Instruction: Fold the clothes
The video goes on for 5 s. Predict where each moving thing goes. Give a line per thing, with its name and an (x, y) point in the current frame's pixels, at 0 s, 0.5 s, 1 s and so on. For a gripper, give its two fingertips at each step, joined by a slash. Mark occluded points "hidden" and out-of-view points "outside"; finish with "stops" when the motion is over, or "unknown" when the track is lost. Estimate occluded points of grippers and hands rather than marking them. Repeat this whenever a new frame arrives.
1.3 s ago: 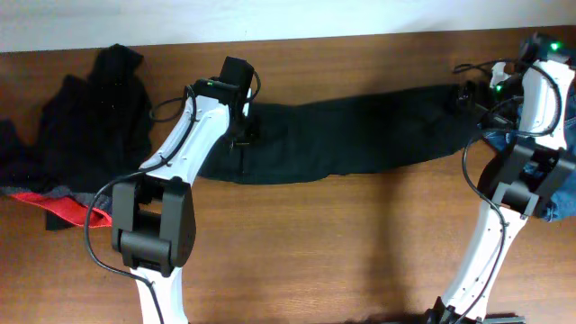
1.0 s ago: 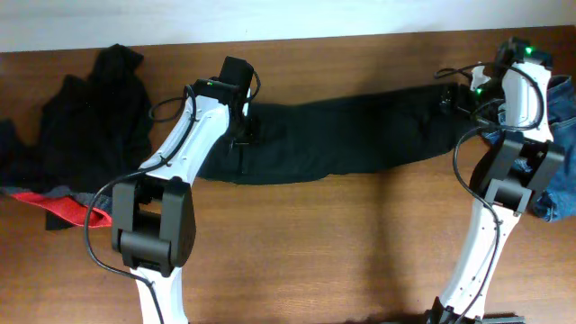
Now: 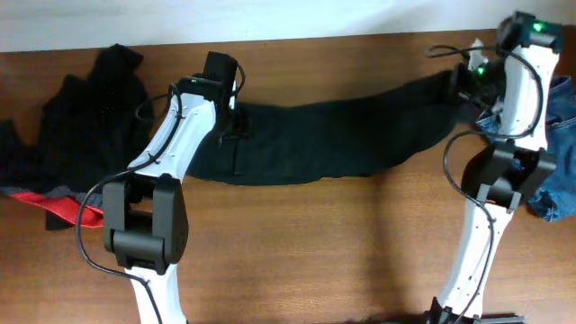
black trousers: (324, 136) (307, 139) (290, 141) (274, 144) stops
robot's left gripper: (214, 135)/(248, 132) (211, 124)/(245, 120) (165, 91)/(201, 81) (130, 64)/(170, 50) (128, 66)/(168, 52) (96, 72)/(135, 52) (95, 72)/(133, 52) (96, 76)/(135, 56) (98, 82)/(137, 62) (156, 120)/(192, 108) (172, 130)/(204, 119)
robot's right gripper: (438, 101)/(440, 102) (334, 114)/(338, 114) (302, 122)/(326, 120) (238, 135)/(263, 132) (229, 129)/(256, 125) (301, 118)/(302, 118) (281, 154)/(282, 154) (271, 124)/(279, 124) (273, 134)/(282, 133) (287, 113)/(321, 110) (287, 135)/(319, 128)

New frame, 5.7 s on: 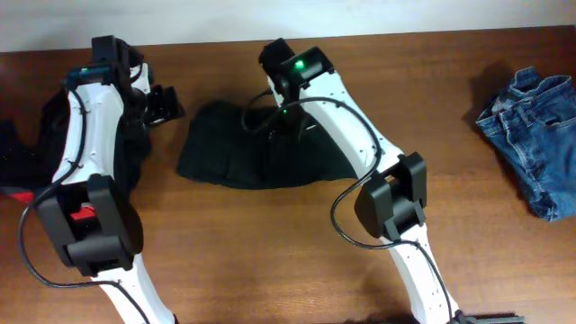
black trousers: (274, 144) (274, 144) (274, 144) (276, 145) (281, 146) (289, 148) (299, 149) (298, 151) (296, 151) (295, 151) (291, 147)
robot's left gripper: (155, 127)/(186, 113) (153, 127)/(184, 113) (199, 134)/(200, 134) (214, 157)/(214, 157) (216, 154)/(216, 154) (224, 156)/(224, 156) (224, 153)/(224, 153) (221, 152)/(221, 152) (211, 134)/(211, 134) (193, 91)/(210, 85) (187, 95)/(209, 88)
robot's right gripper: (277, 141)/(309, 128) (259, 147)/(291, 132) (264, 150)/(280, 142) (259, 151)/(278, 143) (270, 148)/(271, 148) (324, 134)/(325, 134) (335, 137)/(336, 136) (281, 161)/(318, 149) (310, 129)/(321, 129) (333, 156)/(333, 156) (321, 146)/(321, 146)

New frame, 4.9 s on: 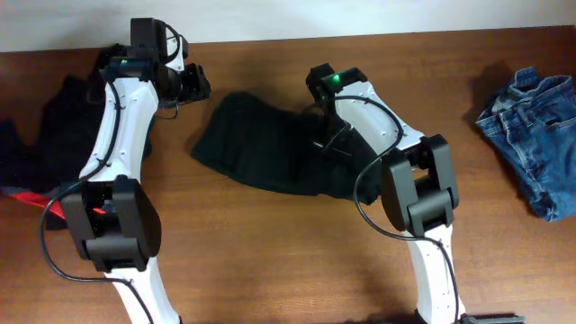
black trousers: (295, 151) (275, 132) stops
robot's left gripper: (188, 94)/(209, 88) (187, 103)/(210, 96) (178, 113)/(198, 109) (178, 131)/(178, 130) (175, 133)/(176, 133) (176, 135)/(176, 135) (176, 135)/(176, 135) (193, 128)/(193, 128) (165, 132)/(180, 123) (184, 139)/(198, 130) (214, 133)/(214, 133)
robot's right gripper: (328, 158)/(328, 158) (317, 132)/(317, 132) (317, 113)/(347, 109) (349, 127)/(350, 127) (342, 111)/(342, 111) (359, 112)/(359, 112) (354, 131)/(355, 131) stops

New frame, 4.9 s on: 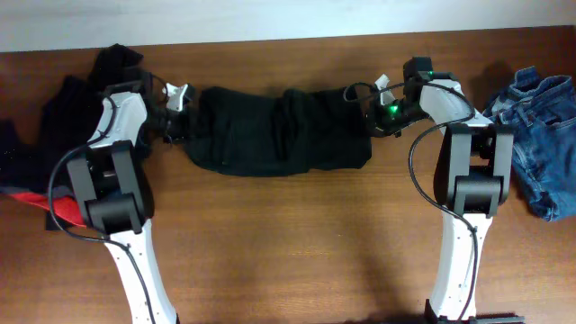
black trousers: (278, 132) (279, 131) (298, 119) (313, 119) (316, 119) (318, 120) (318, 120) stops
robot's left gripper: (210, 134)/(213, 133) (214, 131)/(215, 130) (255, 91)/(257, 91) (296, 98)/(298, 98) (334, 105)/(343, 110) (344, 109)/(365, 122) (346, 111)/(367, 124) (367, 114)/(398, 139) (385, 131)/(414, 158) (362, 47)/(400, 74) (207, 37)/(252, 37)
robot's right gripper: (354, 132)/(354, 132) (354, 132)/(354, 132) (354, 132)/(354, 132) (354, 133)/(354, 133) (354, 133)/(354, 133) (359, 131)/(359, 131) (393, 89)/(394, 90) (444, 86)/(446, 87) (444, 86)/(446, 87) (443, 87)/(443, 87) (331, 87)/(349, 95)

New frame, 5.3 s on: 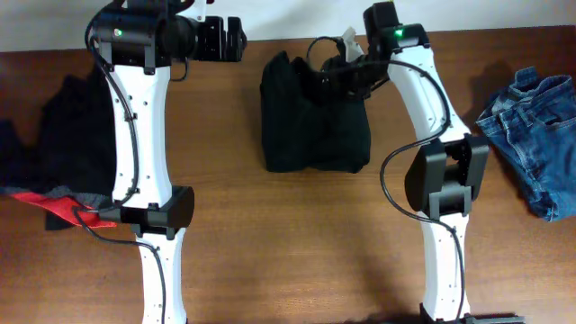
black trousers: (314, 118) (314, 118) (314, 118) (314, 119) (316, 119) (320, 120) (323, 121) (311, 123) (296, 129) (356, 119) (335, 123)
robot's left gripper: (199, 41)/(246, 41) (199, 43)/(245, 43) (199, 47)/(245, 46) (199, 48)/(245, 47) (203, 52)/(248, 51) (200, 53)/(244, 52) (169, 52)/(214, 46) (107, 65)/(150, 50) (106, 68)/(150, 53) (127, 64)/(171, 52) (134, 64)/(178, 53)
robot's right gripper: (312, 89)/(329, 95) (327, 62)/(350, 73) (285, 91)/(320, 90) (313, 93)/(313, 93) (369, 87)/(370, 87) (333, 90)/(333, 90) (299, 89)/(299, 89) (230, 124)/(230, 124) (263, 92)/(263, 92) (370, 82)/(371, 82) (289, 102)/(289, 102)

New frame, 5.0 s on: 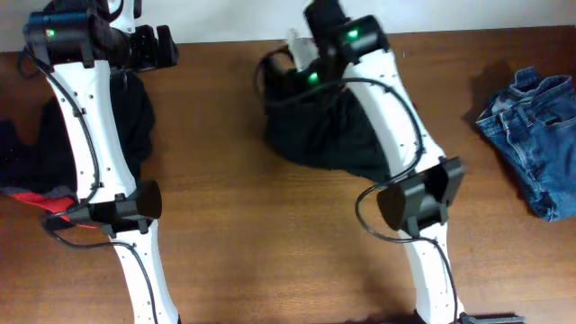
black trousers: (335, 123) (322, 131) (309, 139) (309, 139) (309, 140) (309, 140) (310, 140) (310, 140) (295, 136) (287, 133) (289, 132)
robot's left gripper: (134, 64)/(178, 53) (135, 67)/(179, 56) (193, 108)/(221, 103) (213, 121)/(223, 120) (219, 123)/(219, 123) (187, 121)/(205, 112) (222, 146)/(235, 140) (236, 149)/(242, 146) (220, 142)/(220, 141) (231, 135)/(231, 135) (226, 139)/(226, 139)
robot's right gripper: (289, 102)/(289, 102) (240, 124)/(264, 114) (368, 79)/(407, 91) (384, 124)/(384, 124) (388, 134)/(388, 134) (390, 133)/(390, 133) (390, 133)/(390, 133) (390, 134)/(390, 134) (389, 135)/(389, 135) (376, 132)/(376, 132) (376, 112)/(376, 112)

